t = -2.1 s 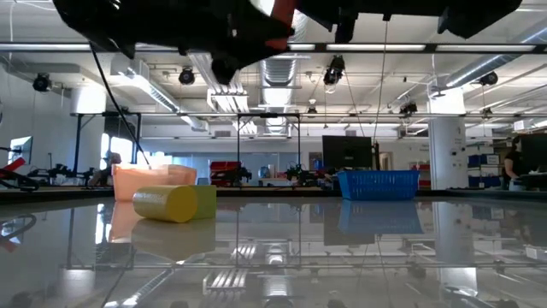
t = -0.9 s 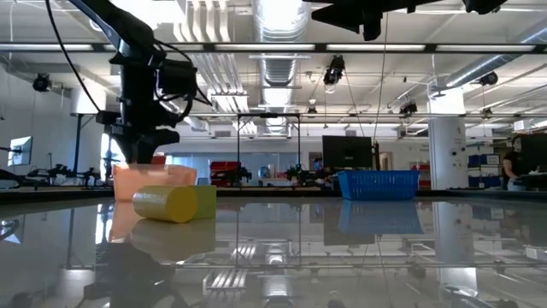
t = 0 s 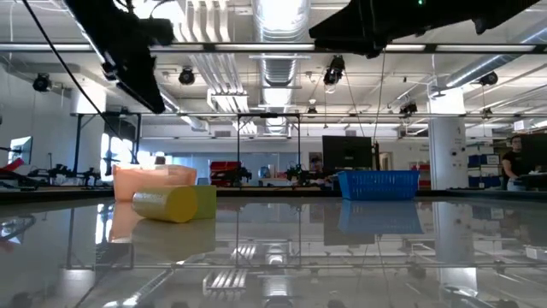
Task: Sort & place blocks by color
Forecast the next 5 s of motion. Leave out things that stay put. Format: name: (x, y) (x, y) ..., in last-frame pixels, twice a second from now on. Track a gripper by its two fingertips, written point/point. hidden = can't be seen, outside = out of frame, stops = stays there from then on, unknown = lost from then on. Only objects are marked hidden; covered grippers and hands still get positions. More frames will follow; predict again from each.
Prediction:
robot's left gripper: (159, 113)/(163, 112) (137, 84)/(120, 73) (133, 85)/(118, 73) (142, 90)/(128, 78) (149, 99)/(135, 88) (156, 110)/(140, 99) (169, 118)/(146, 109) (172, 134)/(150, 127) (171, 140)/(149, 133) (179, 139)/(159, 132) (202, 161)/(183, 158)
robot's right gripper: (310, 33)/(315, 41) (324, 49)/(322, 55) (328, 56)/(326, 62) stops

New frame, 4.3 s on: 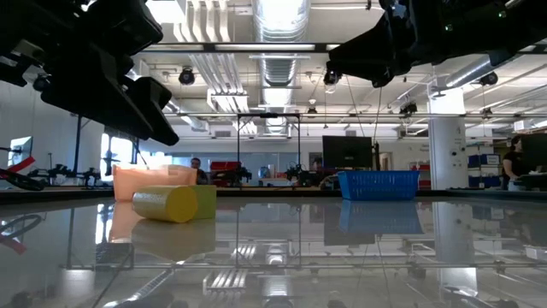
robot's left gripper: (171, 139)/(149, 133) (188, 164)/(167, 161) (205, 161)/(188, 157) (205, 161)/(188, 157) (205, 161)/(188, 157) (194, 104)/(176, 91) (167, 56)/(147, 38) (165, 52)/(145, 34) (165, 56)/(146, 40) stops
robot's right gripper: (328, 56)/(326, 64) (328, 55)/(326, 64) (328, 56)/(326, 64) (328, 56)/(326, 65) (329, 60)/(327, 69) (293, 77)/(291, 83) (241, 120)/(237, 124) (216, 163)/(211, 160) (207, 168)/(203, 163) (201, 189)/(196, 184) (201, 189)/(197, 185)

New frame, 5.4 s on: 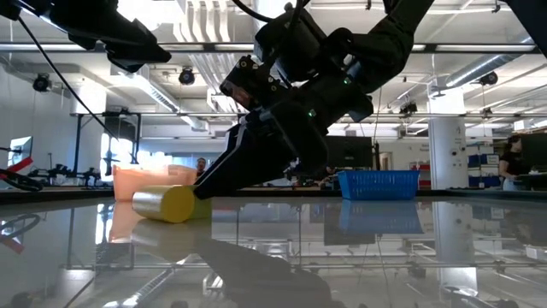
green cube: (196, 202) (210, 138) (221, 85) (220, 73) (223, 83) (222, 88) (210, 97) (178, 110) hidden hidden hidden
yellow cylinder: (163, 204) (189, 202) (216, 201) (244, 199) (265, 198) (285, 198) (304, 197) (319, 196) (336, 195) (336, 196) (323, 196)
robot's left gripper: (166, 57)/(147, 40) (171, 60)/(156, 46) (199, 67)/(189, 59) (226, 72)/(217, 84) (228, 67)/(219, 80) (226, 72)/(221, 80) (218, 86)/(213, 91) (123, 95)/(111, 82) outside outside (124, 38)/(85, 23)
robot's right gripper: (200, 188)/(198, 186) (215, 170)/(214, 168) (232, 79)/(235, 86) (232, 66)/(232, 79) (233, 75)/(235, 89) (231, 73)/(233, 88) (234, 72)/(240, 103) (265, 99)/(278, 115) (266, 97)/(277, 112) (268, 99)/(279, 115) (286, 120)/(296, 133)

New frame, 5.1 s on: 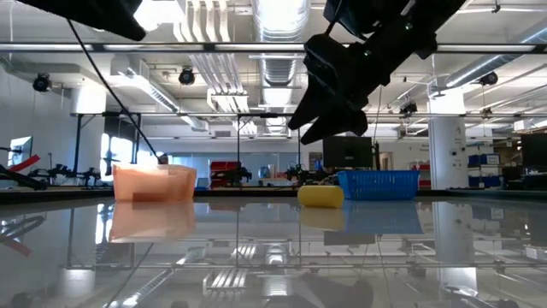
yellow cylinder: (320, 196) (324, 196) (327, 196) (331, 190) (343, 160) (354, 131) (366, 149) (376, 164) hidden hidden hidden
robot's left gripper: (137, 35)/(104, 22) (170, 44)/(165, 41) (170, 25)/(168, 23) (171, 32)/(169, 30) (170, 34)/(167, 32) (162, 30)/(160, 28) (163, 31)/(161, 29) (163, 32)/(160, 31) (162, 33)/(160, 32) (147, 53)/(145, 52) (136, 57)/(133, 56)
robot's right gripper: (290, 125)/(300, 137) (294, 136)/(309, 143) (309, 179)/(326, 178) (318, 201)/(330, 197) (326, 180)/(331, 178) (351, 133)/(354, 132) (376, 166)/(377, 164) (377, 168)/(379, 165) (375, 167)/(379, 165) (340, 116)/(346, 117) (338, 57)/(339, 64)

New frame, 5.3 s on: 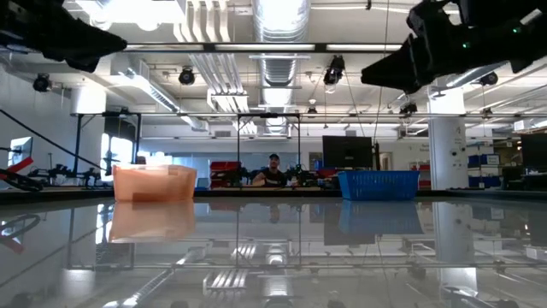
robot's left gripper: (126, 53)/(123, 51) (121, 65)/(118, 63) (119, 66)/(114, 64) (119, 70)/(115, 67) stops
robot's right gripper: (361, 69)/(360, 75) (393, 64)/(388, 70) (410, 49)/(403, 53) (427, 23)/(421, 26) (442, 18)/(437, 20) (432, 60)/(427, 61) (431, 79)/(427, 79) stops

